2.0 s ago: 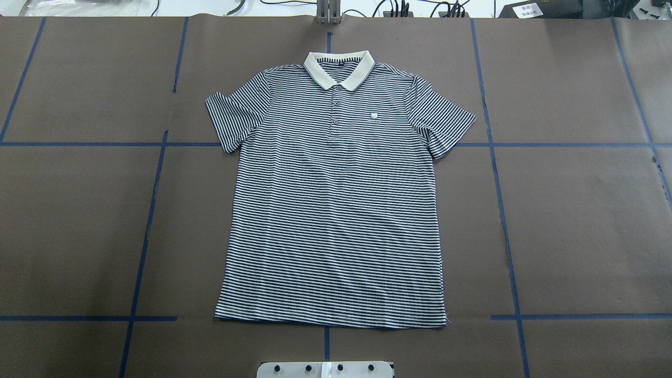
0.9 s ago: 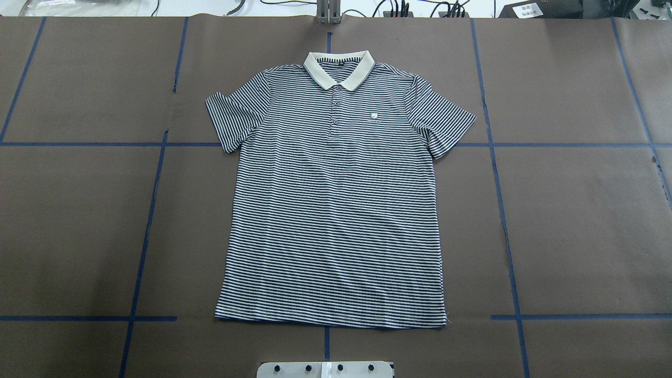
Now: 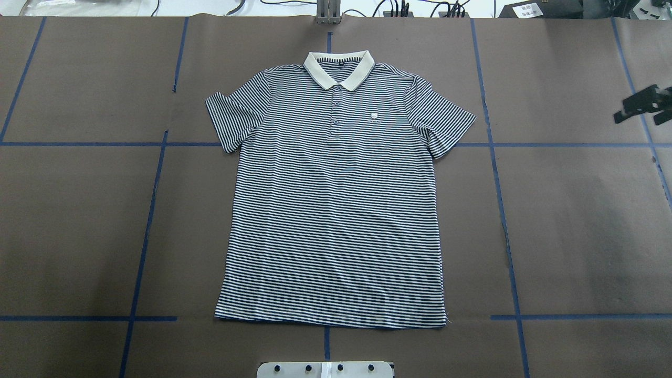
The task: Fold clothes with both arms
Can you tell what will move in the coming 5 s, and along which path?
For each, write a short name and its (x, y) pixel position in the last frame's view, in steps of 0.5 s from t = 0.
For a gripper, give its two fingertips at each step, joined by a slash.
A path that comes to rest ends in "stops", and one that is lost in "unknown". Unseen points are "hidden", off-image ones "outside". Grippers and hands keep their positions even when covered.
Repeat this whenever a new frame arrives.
robot's right gripper: (619, 122)/(655, 123) (524, 103)/(557, 115) (479, 118)/(511, 127) (461, 118)/(489, 125) (458, 115)/(481, 120) (461, 117)/(476, 120) (459, 114)/(459, 114) (408, 103)/(408, 103) (379, 103)/(379, 103) (376, 103)/(376, 103) (366, 103)/(372, 105)

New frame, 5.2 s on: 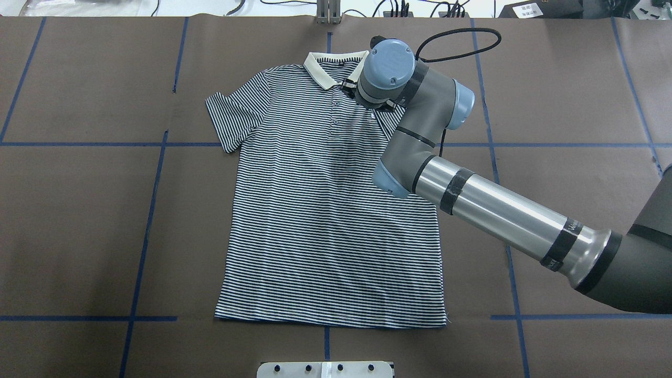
robot's left gripper: outside outside (27, 107)/(57, 112) (143, 104)/(175, 107) (185, 105)/(210, 109) (200, 104)/(220, 107) (202, 98)/(218, 101) (204, 94)/(219, 97) (206, 97)/(218, 99) (213, 98)/(213, 98) (230, 91)/(231, 91)
robot's right gripper: (359, 101)/(366, 105) (330, 85)/(363, 103) (387, 97)/(422, 117) (434, 105)/(469, 125) (447, 111)/(482, 131) stops

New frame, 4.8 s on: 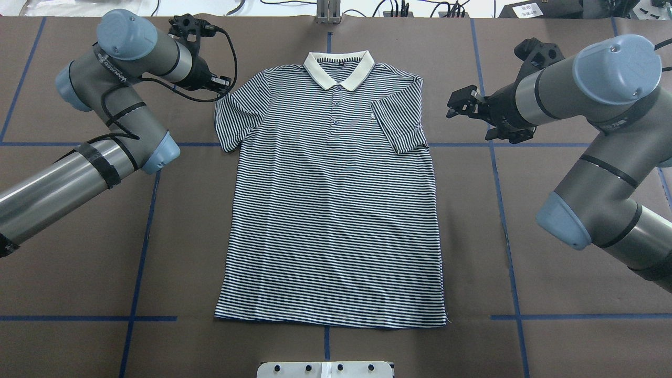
robot's left gripper: (224, 92)/(224, 92) (255, 97)/(255, 97) (280, 101)/(280, 101) (287, 92)/(288, 92) (285, 95)/(295, 96) (278, 128)/(301, 127) (260, 150)/(282, 150) (255, 155)/(278, 154) (254, 155)/(277, 155) (254, 155)/(277, 154) (255, 176)/(279, 171)
robot's right gripper: (450, 115)/(485, 135) (449, 114)/(484, 134) (448, 113)/(484, 133) (447, 112)/(483, 133) (443, 114)/(478, 134) (417, 146)/(452, 169) (399, 243)/(433, 269) (412, 299)/(439, 323) (423, 304)/(448, 326) (437, 312)/(444, 318) (438, 316)/(438, 317)

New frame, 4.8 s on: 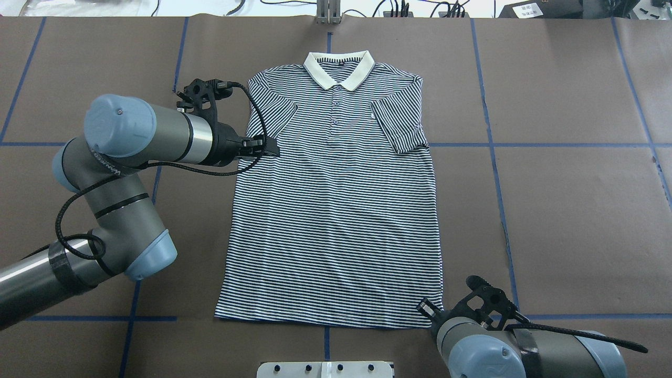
striped polo shirt: (334, 197) (335, 197) (336, 197) (337, 197) (337, 197) (337, 197) (337, 197) (338, 201) (342, 218) (343, 204) (343, 190)
robot's left gripper: (254, 158)/(278, 155) (248, 225)/(273, 219) (213, 291)/(237, 286) (208, 312)/(232, 308) (211, 316)/(233, 312) (215, 316)/(234, 312) (225, 314)/(227, 314) (230, 313)/(231, 313) (227, 344)/(227, 344) (228, 355)/(228, 355) (236, 282)/(237, 281)
robot's right gripper: (439, 316)/(439, 316) (444, 318)/(444, 318) (452, 319)/(453, 320) (453, 319)/(453, 320) (453, 319)/(454, 319) (453, 319)/(454, 319) (453, 319)/(454, 319) (453, 320)/(454, 321) (462, 342)/(462, 342) (469, 330)/(470, 331) (454, 267)/(455, 267)

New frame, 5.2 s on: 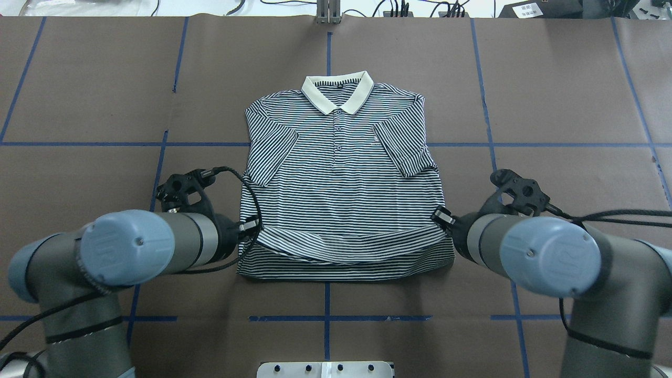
striped polo shirt: (343, 183) (342, 167) (341, 151) stops
robot's left gripper: (249, 232)/(250, 232) (246, 145)/(246, 145) (241, 114)/(241, 114) (233, 107)/(233, 107) (234, 107)/(235, 107) (239, 107)/(239, 107) (236, 107)/(245, 104) (226, 110)/(259, 100) (234, 123)/(266, 110) stops
robot's right gripper: (448, 227)/(449, 228) (442, 149)/(443, 149) (436, 113)/(436, 113) (431, 101)/(431, 101) (429, 100)/(429, 100) (421, 106)/(423, 107) (414, 97)/(429, 107) (404, 92)/(435, 112) (408, 145)/(440, 167) (416, 166)/(445, 189) (430, 174)/(451, 194)

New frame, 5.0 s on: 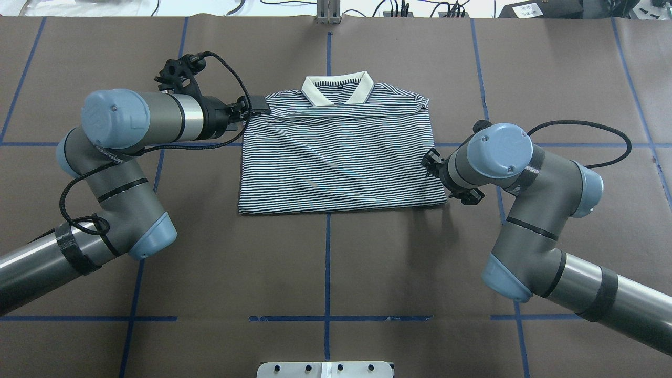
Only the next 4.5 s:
striped polo shirt: (340, 147) (340, 147) (339, 147) (343, 152) (355, 182) (373, 227) (385, 257) stops
robot's left gripper: (237, 124)/(268, 109) (237, 124)/(268, 109) (236, 124)/(267, 109) (237, 124)/(267, 109) (239, 124)/(269, 109) (248, 132)/(278, 114) (257, 199)/(290, 183) (245, 243)/(274, 230) (245, 248)/(272, 238) (247, 243)/(270, 234)
robot's right gripper: (429, 174)/(451, 194) (432, 182)/(452, 201) (433, 192)/(445, 203) (443, 203)/(443, 203) (444, 285)/(445, 285) (441, 376)/outside (435, 302)/(462, 324) (465, 203)/(497, 237) (471, 194)/(504, 228) (472, 195)/(505, 228)

